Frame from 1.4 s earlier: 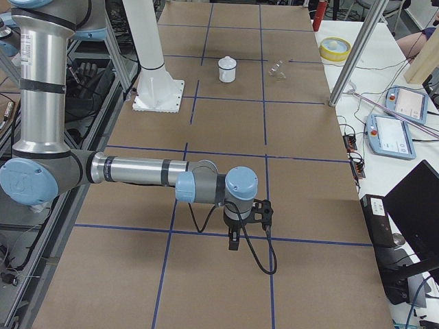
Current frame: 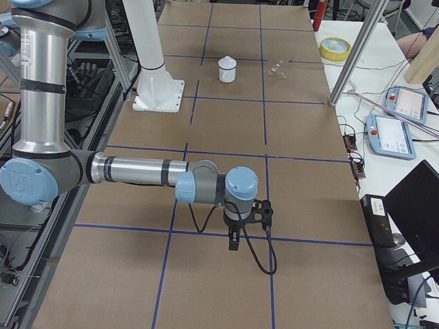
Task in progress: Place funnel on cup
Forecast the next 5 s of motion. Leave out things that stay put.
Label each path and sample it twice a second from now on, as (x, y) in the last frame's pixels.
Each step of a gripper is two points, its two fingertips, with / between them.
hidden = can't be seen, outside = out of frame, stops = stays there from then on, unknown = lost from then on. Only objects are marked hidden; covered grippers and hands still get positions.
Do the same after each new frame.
white cup lid: (227, 62) (227, 62) (227, 62) (227, 62) (227, 62) (227, 62) (231, 56) (235, 49) (234, 49) (229, 55) (226, 58)
robot's left gripper: outside (245, 9)/(247, 14) (238, 32)/(241, 37) (227, 50)/(230, 57) (224, 56)/(227, 63) (225, 58)/(226, 63) (225, 60)/(226, 63) (231, 50)/(233, 53) (232, 39)/(233, 42) (227, 50)/(228, 53) (222, 58)/(224, 61)

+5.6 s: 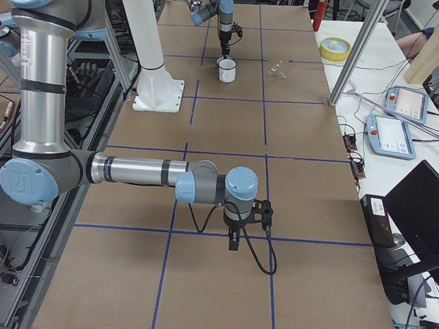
clear funnel: (277, 70) (277, 70) (277, 70) (277, 70) (277, 70) (277, 70) (277, 70) (277, 69) (275, 64) (271, 58) (253, 45)
robot's left gripper: (222, 58)/(224, 61) (227, 48)/(231, 54) (248, 46)/(257, 48) (268, 54)/(279, 49) (273, 60)/(284, 55) (276, 64)/(286, 59) (279, 65)/(285, 63) (279, 66)/(284, 64) (282, 64)/(282, 64) (278, 55)/(278, 55) (260, 45)/(260, 45)

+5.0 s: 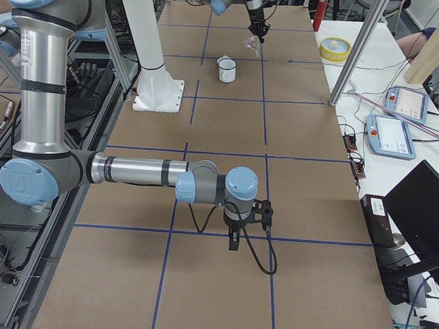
clear funnel: (253, 45) (243, 49) (233, 53) (225, 57) (225, 59) (226, 61) stops
robot's left gripper: (260, 45)/(260, 45) (239, 52)/(240, 52) (232, 59)/(233, 59) (231, 64)/(231, 64) (229, 66)/(230, 67) (230, 68)/(230, 68) (230, 69)/(230, 69) (230, 69)/(231, 70) (232, 59)/(239, 67) (248, 34)/(253, 42) outside/(257, 4)

